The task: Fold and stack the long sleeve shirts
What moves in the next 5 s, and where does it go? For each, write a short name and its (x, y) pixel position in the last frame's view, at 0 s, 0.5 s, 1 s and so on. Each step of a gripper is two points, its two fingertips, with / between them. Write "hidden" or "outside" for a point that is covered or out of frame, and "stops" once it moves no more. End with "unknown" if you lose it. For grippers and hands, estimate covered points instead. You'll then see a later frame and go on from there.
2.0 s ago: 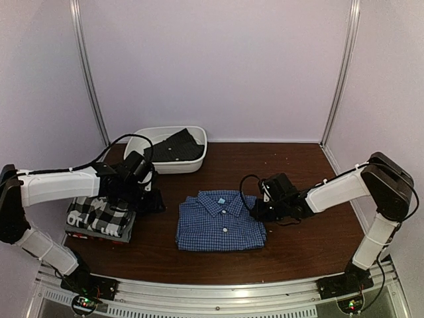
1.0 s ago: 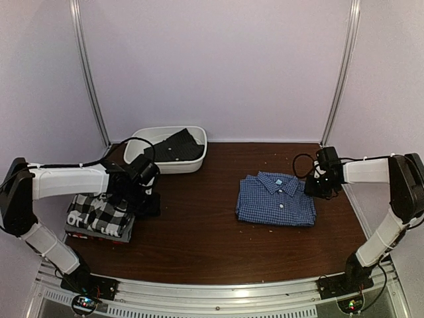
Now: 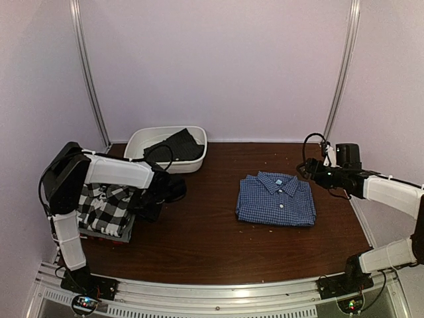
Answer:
black and white plaid shirt: (103, 210) (103, 210) (111, 209) (143, 204) (171, 204) (175, 203) stops
grey shirt: (103, 215) (103, 215) (112, 213) (143, 209) (171, 209) stops
red and black shirt: (103, 219) (103, 219) (111, 217) (143, 214) (171, 213) stops
robot's left gripper: (131, 211)/(143, 217) (132, 215)/(136, 217) (138, 211)/(138, 211) (183, 203)/(183, 203) (208, 205)/(208, 205) (221, 197)/(230, 200) (230, 187)/(245, 189) (232, 201)/(246, 203) (237, 201)/(249, 202) (248, 203)/(251, 203) (253, 195)/(253, 195)
robot's right gripper: (297, 167)/(311, 175) (296, 172)/(310, 179) (296, 172)/(310, 180) (296, 172)/(310, 179) (297, 174)/(311, 181) (297, 177)/(312, 184) (301, 185)/(318, 192) (302, 196)/(320, 202) (301, 200)/(314, 204) (300, 202)/(302, 202) (298, 191)/(299, 191)

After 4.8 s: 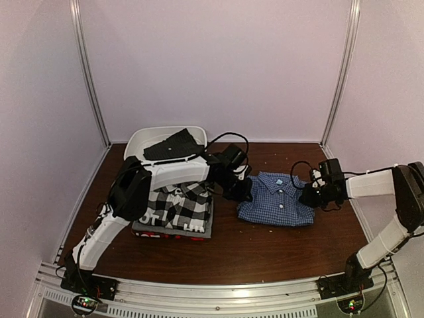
blue checked shirt: (276, 200) (272, 182) (233, 184) (198, 189) (170, 195) (171, 201) (171, 202) (171, 202) (172, 202) (196, 201) (239, 192)
grey shirt: (174, 210) (174, 210) (174, 210) (174, 210) (174, 210) (174, 210) (174, 210) (174, 210) (174, 210) (196, 209) (239, 200)
red and black shirt: (174, 214) (174, 214) (174, 214) (174, 214) (174, 214) (174, 214) (174, 214) (174, 214) (174, 214) (195, 213) (236, 205)
robot's left gripper: (251, 201)/(252, 201) (252, 175)/(252, 175) (208, 175)/(209, 175) (154, 177)/(155, 177) (145, 189)/(145, 188) (131, 203)/(140, 203) (118, 192)/(126, 192) (123, 205)/(130, 203) (133, 212)/(138, 211) (154, 220)/(158, 219) (209, 217)/(214, 216)
robot's right gripper: (299, 200)/(300, 200) (293, 179)/(293, 179) (254, 177)/(255, 177) (195, 184)/(195, 184) (191, 188)/(192, 188) (202, 202)/(209, 204) (196, 181)/(204, 183) (195, 204)/(203, 205) (199, 180)/(211, 182) (228, 170)/(241, 174) (244, 178)/(257, 180)

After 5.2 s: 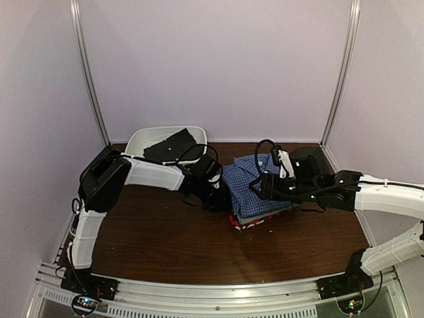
blue checked shirt: (261, 185) (273, 179) (279, 176) (279, 175) (282, 170) (294, 157) (300, 153) stops
grey shirt: (260, 193) (271, 188) (276, 185) (276, 185) (279, 179) (292, 166) (297, 162) stops
red and black shirt: (257, 199) (266, 194) (271, 191) (271, 191) (275, 185) (288, 172) (293, 168) stops
robot's left gripper: (229, 209)/(233, 207) (244, 200)/(248, 198) (213, 185)/(219, 182) (200, 174)/(205, 171) (196, 174)/(201, 171) (192, 175)/(197, 172) (188, 175)/(194, 172) (181, 165)/(188, 163) (170, 156)/(183, 153) (155, 156)/(171, 156) (150, 156)/(170, 155)
robot's right gripper: (250, 185)/(264, 187) (250, 195)/(265, 196) (239, 220)/(249, 220) (241, 224)/(249, 225) (248, 207)/(256, 209) (264, 190)/(272, 192) (270, 183)/(278, 185) (255, 170)/(270, 174) (244, 151)/(266, 157) (268, 138)/(290, 145) (267, 145)/(289, 151)

